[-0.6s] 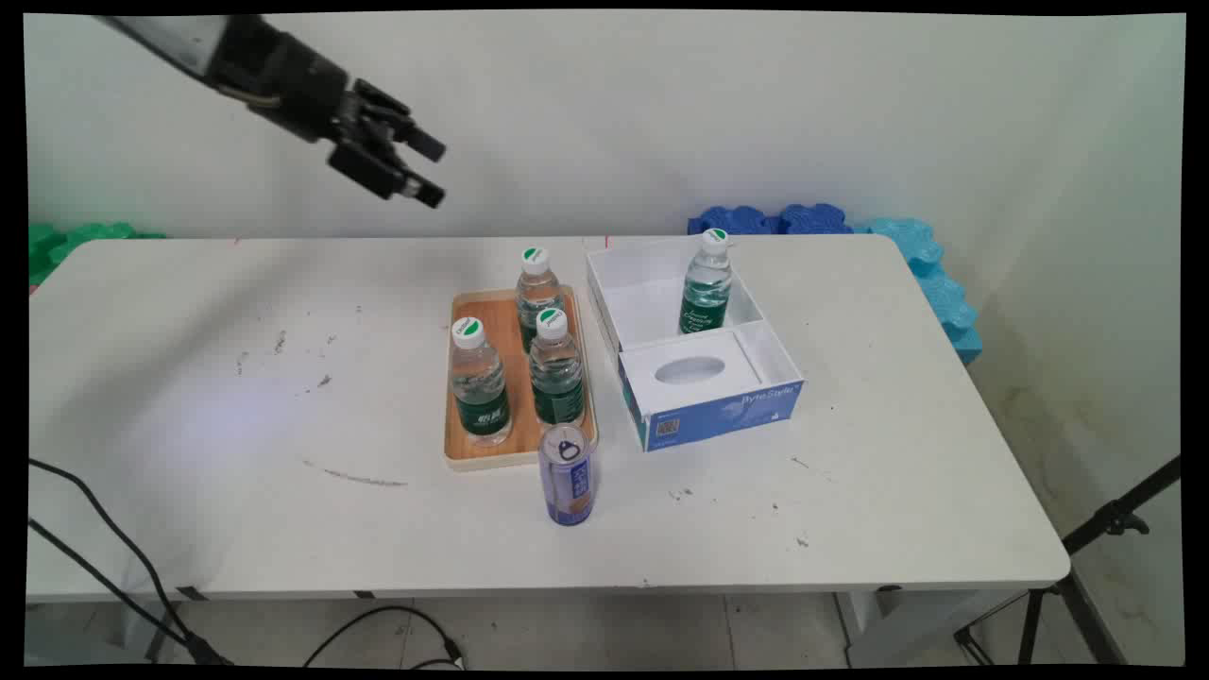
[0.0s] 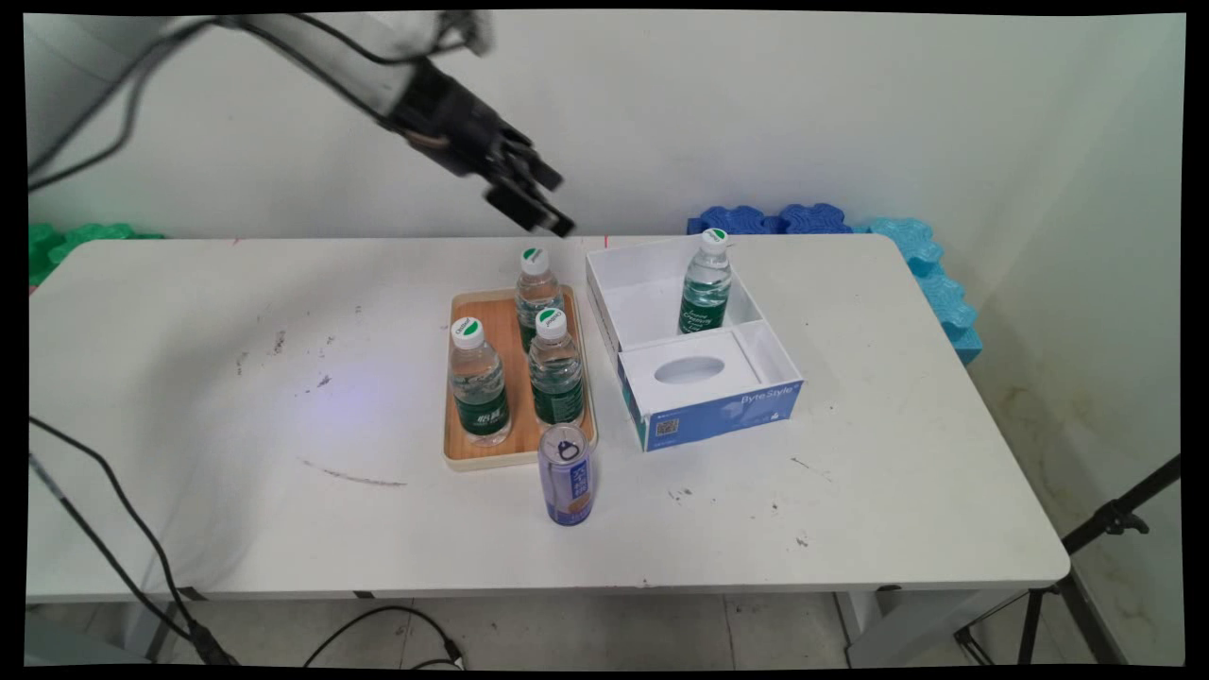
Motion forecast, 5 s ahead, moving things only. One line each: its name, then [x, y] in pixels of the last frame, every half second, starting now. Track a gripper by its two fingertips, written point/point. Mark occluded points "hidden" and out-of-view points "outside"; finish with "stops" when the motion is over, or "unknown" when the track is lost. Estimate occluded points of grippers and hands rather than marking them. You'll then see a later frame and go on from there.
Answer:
water bottle with green label: [705, 295] [705, 295] [705, 295] [706, 292] [710, 285] [705, 246] [647, 179] [541, 173] [449, 188] [400, 224] [408, 270]
black robot gripper: [569, 230]/[559, 183] [625, 254]/[616, 213] [680, 278]/[673, 243] [709, 288]/[703, 260] [720, 287]/[712, 268] [714, 246]/[705, 227] [651, 182]/[646, 157] [537, 173]/[536, 146] [440, 191]/[449, 161] [391, 228]/[400, 196] [401, 274]/[408, 240]

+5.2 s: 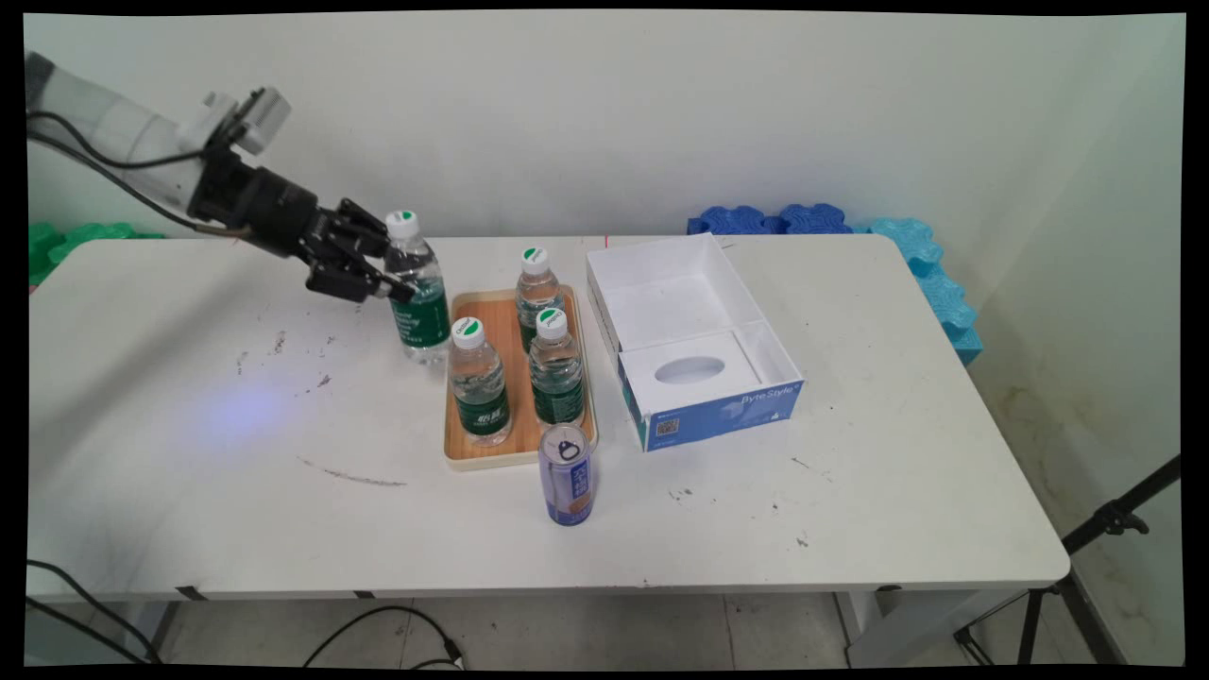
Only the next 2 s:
water bottle with green label: [417, 291] [441, 317] [455, 306] [470, 298] [485, 290]
black robot gripper: [410, 295]/[417, 261] [437, 322]/[441, 288] [451, 314]/[453, 280] [467, 306]/[468, 272] [483, 298]/[484, 265]

